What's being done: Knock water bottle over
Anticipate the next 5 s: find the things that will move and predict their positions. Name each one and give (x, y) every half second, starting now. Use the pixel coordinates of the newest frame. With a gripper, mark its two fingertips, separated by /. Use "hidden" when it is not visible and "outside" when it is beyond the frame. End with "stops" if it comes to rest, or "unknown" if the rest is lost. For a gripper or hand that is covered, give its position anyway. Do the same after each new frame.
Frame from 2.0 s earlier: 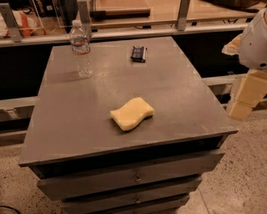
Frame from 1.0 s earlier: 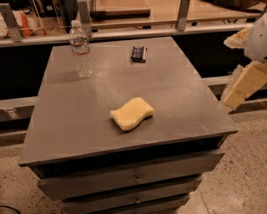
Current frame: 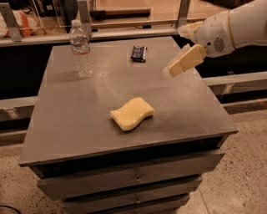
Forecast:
robot gripper with yellow fingers: (165, 74)/(179, 31) (143, 67)/(155, 27) (127, 61)/(137, 22) (123, 63)/(135, 24) (113, 69)/(128, 31) (105, 72)/(119, 37) (96, 75)/(109, 43) (86, 73)/(98, 44) (78, 69)/(88, 41) (75, 67)/(86, 41) (73, 63)/(82, 43)

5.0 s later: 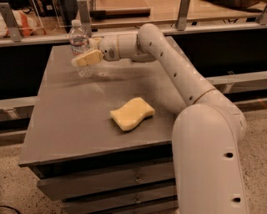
clear plastic water bottle: (81, 51) (81, 48) (82, 45) (89, 41) (95, 41) (99, 43) (101, 45) (99, 47) (103, 57) (110, 64) (115, 65)
robot gripper with yellow fingers: (73, 63)/(82, 43) (71, 57)/(76, 47) (73, 53)/(77, 45) (81, 50)/(83, 42) (88, 52)/(90, 43) (94, 55)/(96, 45) (98, 57)/(100, 47) (99, 62)/(100, 50) (104, 72)/(105, 60) (113, 79)/(114, 66) (119, 80)/(119, 67)

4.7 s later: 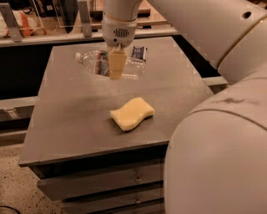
clear plastic water bottle: (112, 65) (117, 65) (121, 70) (124, 76) (127, 78) (127, 81) (127, 83) (126, 83) (125, 83) (124, 81) (127, 78)
yellow sponge: (132, 114) (132, 114) (132, 114) (132, 114) (132, 114) (132, 114) (132, 114) (132, 114) (133, 117) (133, 120) (133, 120)
robot gripper with yellow fingers: (115, 80)/(116, 67) (121, 80)/(121, 68) (125, 85)/(125, 72) (129, 90)/(128, 77) (132, 91)/(131, 79) (132, 94)/(131, 81) (131, 96)/(130, 83) (131, 97)/(130, 83) (131, 101)/(130, 77) (132, 102)/(131, 68) (133, 98)/(132, 60)

